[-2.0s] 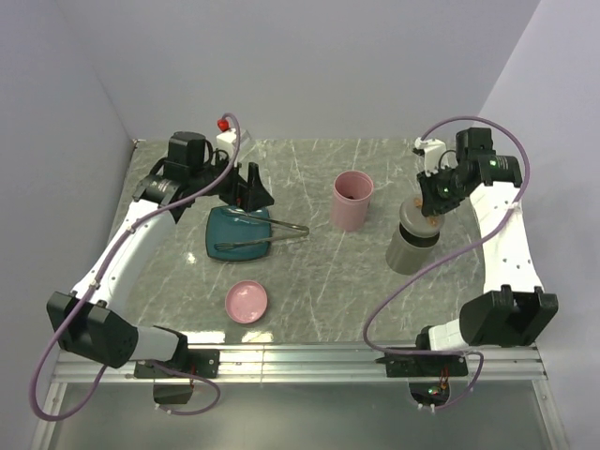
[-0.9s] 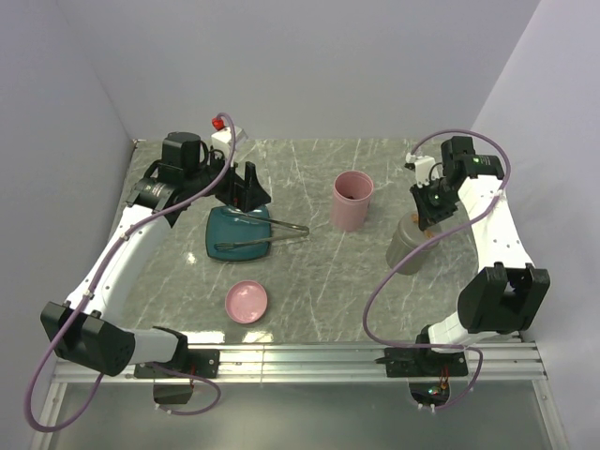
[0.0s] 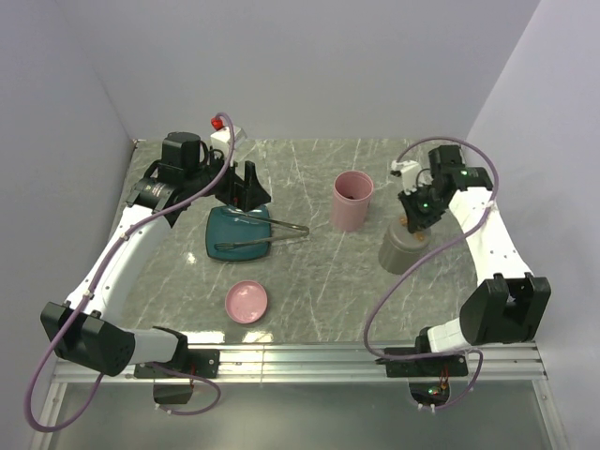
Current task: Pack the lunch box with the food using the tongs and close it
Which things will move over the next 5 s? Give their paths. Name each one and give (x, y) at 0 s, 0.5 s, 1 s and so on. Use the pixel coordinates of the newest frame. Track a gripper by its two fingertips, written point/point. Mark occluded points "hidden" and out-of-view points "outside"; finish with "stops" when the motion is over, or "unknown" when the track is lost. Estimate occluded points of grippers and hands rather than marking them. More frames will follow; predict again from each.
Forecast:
grey lid with brown handle: (409, 233) (359, 250) (315, 255) (287, 243) stops
grey cylindrical container: (403, 247) (355, 265) (314, 270) (288, 258) stops
pink lid with brown handle: (246, 301) (246, 301) (246, 301) (246, 301) (246, 301) (246, 301) (246, 301) (254, 303) (280, 297) (319, 254) (310, 195)
robot's left gripper: (247, 185)/(271, 197) (243, 184)/(267, 194) (209, 189)/(228, 194) (207, 214)/(225, 232) (211, 236)/(225, 259) (220, 272)/(225, 301) (238, 302)/(228, 322) (241, 318)/(236, 325) (270, 317)/(270, 318) (315, 277)/(315, 277) (306, 221)/(306, 222)
robot's right gripper: (409, 230)/(410, 230) (360, 248)/(360, 247) (303, 254)/(303, 254) (287, 239)/(287, 239) (281, 245)/(288, 233) (306, 196)/(317, 183) (348, 178)/(362, 168) (348, 178)/(363, 168) (355, 177)/(370, 169) (391, 158)/(405, 154) (379, 152)/(383, 153)

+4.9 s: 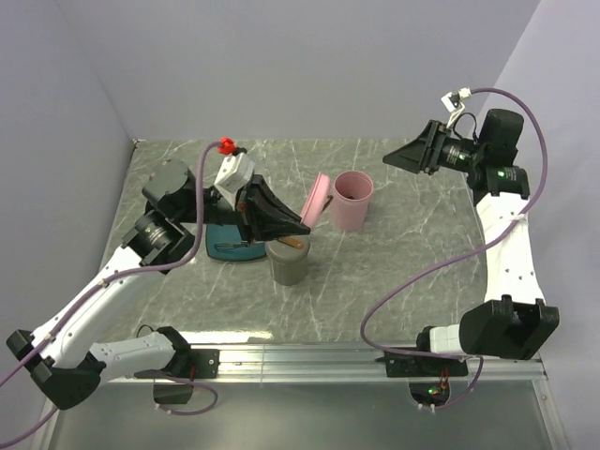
pink lid with brown handle: (316, 201) (300, 182) (299, 168) (299, 163) (296, 166) (296, 169) (294, 171) (323, 144) (356, 175) (355, 179) (354, 180)
robot's left gripper: (310, 226)/(310, 227) (302, 203)/(302, 204) (302, 185)/(302, 186) (303, 183)/(303, 184) (304, 185)/(304, 186) (305, 193)/(305, 194) (304, 188)/(306, 203) (292, 179)/(308, 207) (265, 179)/(291, 203) (250, 187)/(277, 210) (249, 187)/(276, 210)
robot's right gripper: (384, 158)/(391, 157) (337, 162)/(337, 163) (323, 153)/(320, 156) (313, 159)/(308, 161) (304, 163)/(301, 164) (302, 164)/(300, 165) (301, 164)/(301, 164) (332, 136)/(332, 136) (357, 168)/(357, 168) (360, 168)/(360, 168) (353, 174)/(353, 174)

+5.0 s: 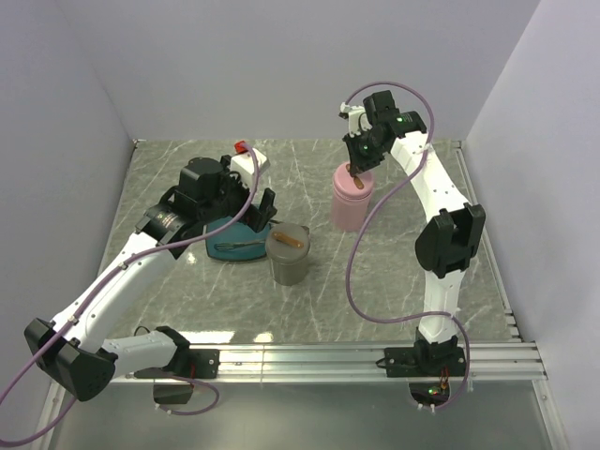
pink lid with brown handle: (353, 180) (353, 180) (355, 180) (358, 180) (358, 181) (356, 184) (353, 186) (352, 189) (349, 194) (343, 211) (339, 235)
pink cylindrical container: (352, 201) (352, 201) (352, 201) (352, 203) (353, 203) (353, 204) (352, 204) (351, 205) (347, 210) (341, 227) (337, 250)
robot's right gripper: (352, 174)/(352, 174) (352, 175)/(352, 175) (353, 175)/(353, 175) (357, 174)/(357, 174) (358, 175)/(358, 175) (355, 178)/(355, 178) (352, 180)/(352, 180) (351, 183)/(351, 183) (347, 190)/(347, 190) (341, 208)/(341, 208) (337, 231)/(337, 231)

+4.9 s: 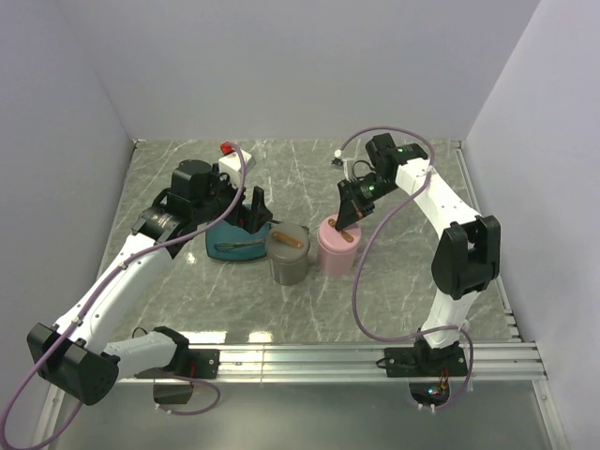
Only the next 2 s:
pink lid with brown handle: (339, 233) (337, 246) stops
pink cylindrical container: (337, 248) (336, 261) stops
robot's left gripper: (245, 197)/(272, 214) (246, 198)/(272, 214) (244, 200)/(271, 215) (244, 199)/(270, 215) (233, 198)/(259, 206)
robot's right gripper: (337, 230)/(337, 230) (334, 242)/(334, 242) (333, 244)/(337, 242) (339, 237)/(347, 232) (375, 184)/(393, 178)

